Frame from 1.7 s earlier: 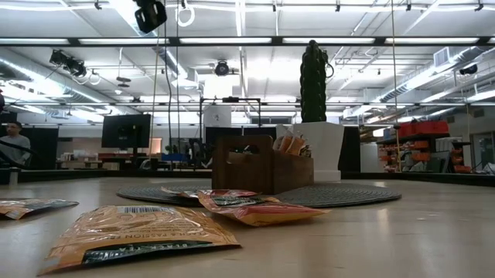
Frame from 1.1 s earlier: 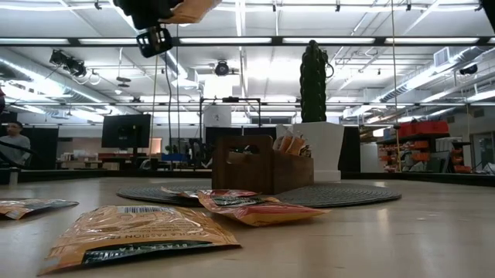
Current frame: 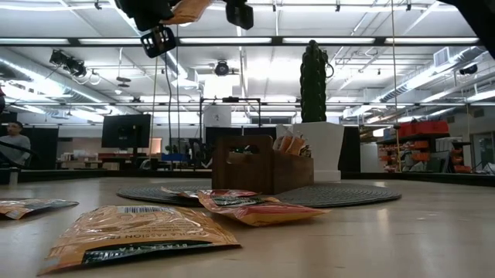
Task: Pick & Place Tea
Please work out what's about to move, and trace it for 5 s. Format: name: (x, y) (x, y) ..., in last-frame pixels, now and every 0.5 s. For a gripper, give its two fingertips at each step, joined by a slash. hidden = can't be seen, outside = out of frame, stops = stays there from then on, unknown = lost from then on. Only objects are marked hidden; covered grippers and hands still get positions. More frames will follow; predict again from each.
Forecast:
orange tea packet: (188, 9) (192, 9) (196, 9) (238, 9) (254, 16) (265, 52) (275, 95) (279, 121) (281, 140) (282, 147) (282, 148)
robot's left gripper: (169, 21)/(169, 20) (163, 25)/(163, 25) (169, 35)/(168, 32) (184, 62)/(184, 59) (181, 7)/(181, 5) outside outside outside stops
robot's right gripper: outside outside outside outside outside (274, 46)/(274, 46) (276, 80)/(276, 80) (279, 108)/(279, 108) (282, 129)/(282, 129) (279, 130)/(283, 132) (258, 111)/(276, 120)

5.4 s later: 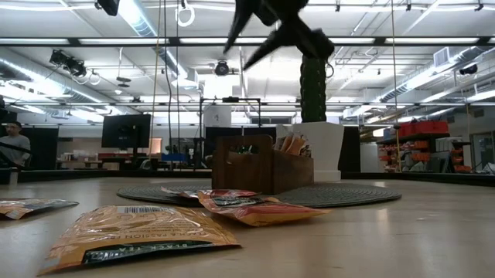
red and orange tea packet: (258, 210) (258, 210) (258, 210) (258, 210) (258, 210) (261, 210) (271, 213) (268, 217) (262, 216) (230, 201) (206, 147)
robot's right gripper: (227, 57)/(245, 72) outside (330, 31)/(362, 57) (290, 126)/(313, 147) (282, 135)/(304, 155) (310, 157)/(339, 180) (303, 181)/(338, 211) (323, 172)/(361, 202) (305, 196)/(343, 226) (279, 201)/(292, 212) (250, 130)/(251, 130)

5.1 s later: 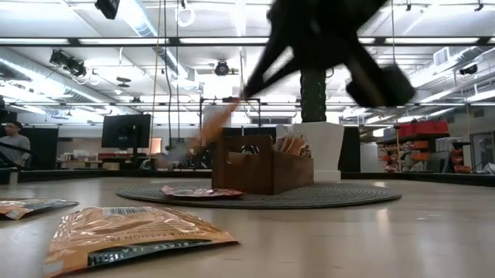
red and orange tea packet: (201, 137) (212, 27) hidden hidden hidden hidden hidden hidden hidden hidden hidden
robot's right gripper: (245, 100)/(245, 100) (234, 4)/(234, 4) outside outside outside outside outside outside outside outside outside

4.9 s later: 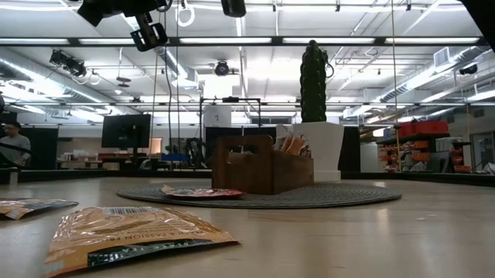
red and orange tea packet: hidden hidden hidden hidden (265, 98) (268, 109) (272, 130) (274, 152) stops
robot's left gripper: outside outside (172, 26)/(169, 17) (166, 15)/(164, 9) outside outside outside outside outside outside (138, 17)/(137, 9)
robot's right gripper: outside outside outside outside (284, 43)/(284, 43) (278, 81)/(278, 81) (277, 106)/(277, 106) (276, 129)/(276, 129) (270, 130)/(276, 131) (281, 86)/(295, 89) (290, 17)/(302, 22)

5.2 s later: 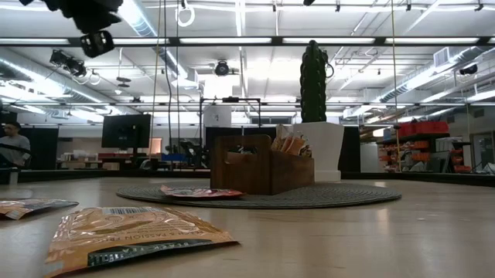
orange tea packet: (23, 207) (23, 207) (23, 207) (23, 207) (23, 207) (23, 207) (34, 206) (51, 202) (103, 114) (164, 5) hidden
robot's left gripper: (120, 21)/(117, 12) (100, 30)/(97, 18) (155, 27)/outside (64, 41)/(68, 6) outside outside outside (2, 224)/(5, 222) (52, 170)/(52, 170) (128, 8)/(128, 8) outside
robot's right gripper: (294, 0)/(306, 6) outside/(311, 3) outside outside outside outside outside outside outside outside outside

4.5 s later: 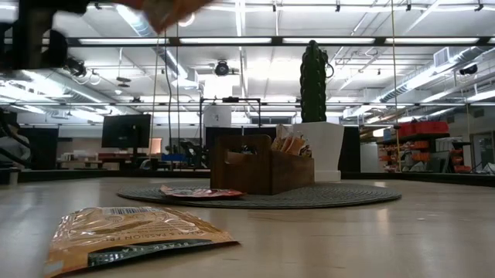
orange tea packet: (164, 5) hidden hidden hidden hidden hidden hidden hidden hidden (238, 13) (249, 68)
robot's left gripper: (128, 8)/(128, 8) outside outside outside outside outside outside outside outside outside outside
robot's right gripper: outside outside outside outside outside outside outside outside outside outside (260, 45)/(260, 45)

